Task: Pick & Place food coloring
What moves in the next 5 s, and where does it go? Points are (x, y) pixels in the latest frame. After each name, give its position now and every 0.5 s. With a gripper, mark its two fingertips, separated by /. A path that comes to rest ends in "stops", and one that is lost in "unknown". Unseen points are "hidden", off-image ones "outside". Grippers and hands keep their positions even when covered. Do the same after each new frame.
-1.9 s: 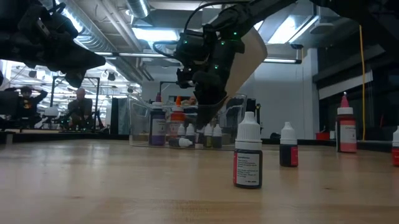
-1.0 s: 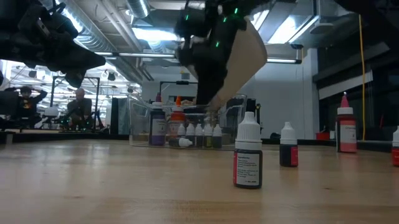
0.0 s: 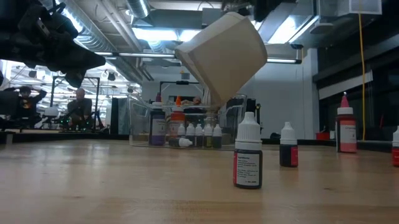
small pink-label dropper bottle: (289, 146) (289, 146) (289, 146) (288, 145) (287, 145) (287, 145) (263, 107) (227, 56) (227, 86) (227, 116) (226, 130)
robot's right gripper: (270, 15)/(259, 26) (303, 94)/(284, 104) (292, 126)/(274, 130) (279, 142)/(269, 143) (282, 143)/(275, 143) (283, 143)/(276, 144) (276, 124)/(272, 126) (223, 47)/(222, 50) (222, 78)/(222, 79) (222, 110)/(223, 111) (223, 125)/(224, 126)

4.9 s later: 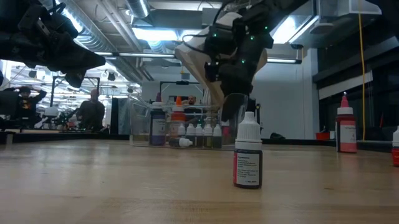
robot's right gripper: (223, 122)/(223, 122) (223, 130)/(224, 131) (222, 130)/(224, 131) (220, 92)/(222, 94) (239, 24)/(236, 29) outside outside (254, 51)/(232, 76) (268, 130)/(244, 137) (256, 162)/(234, 163) (247, 156)/(232, 158)

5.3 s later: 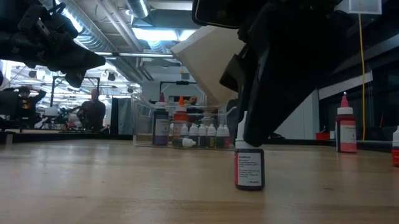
small dark white-label dropper bottle: (249, 153) (229, 73) (221, 91) (213, 108) (207, 122) (206, 131) (205, 135) stops
robot's right gripper: (242, 156)/(234, 157) (226, 81)/(222, 86) (186, 35)/(187, 38) (214, 106)/(215, 106) (203, 115)/(204, 115) (203, 131)/(204, 131) (199, 130)/(201, 130) (199, 129)/(201, 129) (198, 129)/(201, 129) (207, 105)/(210, 106) (264, 65)/(266, 64)

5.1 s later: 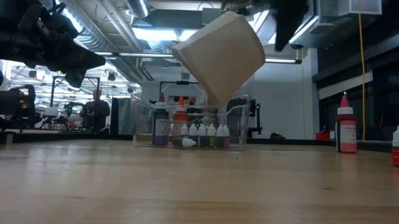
small red dropper bottle: (397, 147) (397, 147) (397, 147) (397, 147) (397, 147) (394, 141) (342, 100) (253, 65) (215, 93) (211, 120) (210, 134)
robot's right gripper: (275, 57)/(277, 57) (348, 81)/(344, 83) (367, 100)/(372, 109) (385, 125)/outside (393, 147)/outside outside (350, 100)/(352, 102) (254, 53)/(255, 56) (218, 92)/(218, 93) (212, 114)/(212, 114) (209, 125)/(209, 125)

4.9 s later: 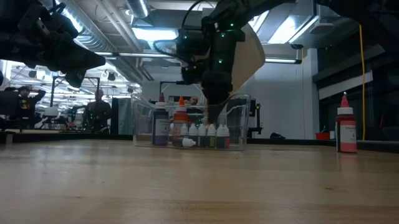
large red squeeze bottle: (346, 126) (346, 126) (346, 126) (346, 126) (346, 126) (346, 126) (346, 126) (346, 126) (348, 126) (355, 126) (358, 126)
robot's right gripper: (212, 126)/(212, 126) (209, 125)/(209, 125) (209, 126)/(210, 126) (223, 98)/(224, 98) (280, 56)/(282, 55) (341, 78)/(347, 79) (335, 114)/(351, 113) (336, 123)/(346, 122) (336, 122)/(341, 122) (342, 123)/(352, 123) (352, 123)/(363, 123)

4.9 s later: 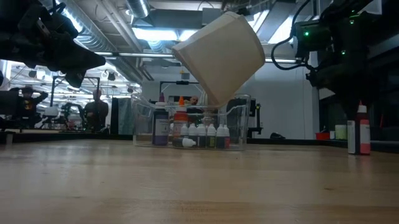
large red squeeze bottle: (358, 126) (358, 126) (292, 95) (232, 73) (226, 109) (225, 122) stops
robot's right gripper: (351, 123)/(362, 123) (354, 122)/(361, 122) (293, 68)/(297, 74) (236, 62)/(238, 67) (228, 100)/(228, 101) (227, 114)/(228, 114) (225, 119)/(226, 117) (231, 93)/(233, 93) (269, 26)/(270, 29) (359, 13)/(352, 23) outside

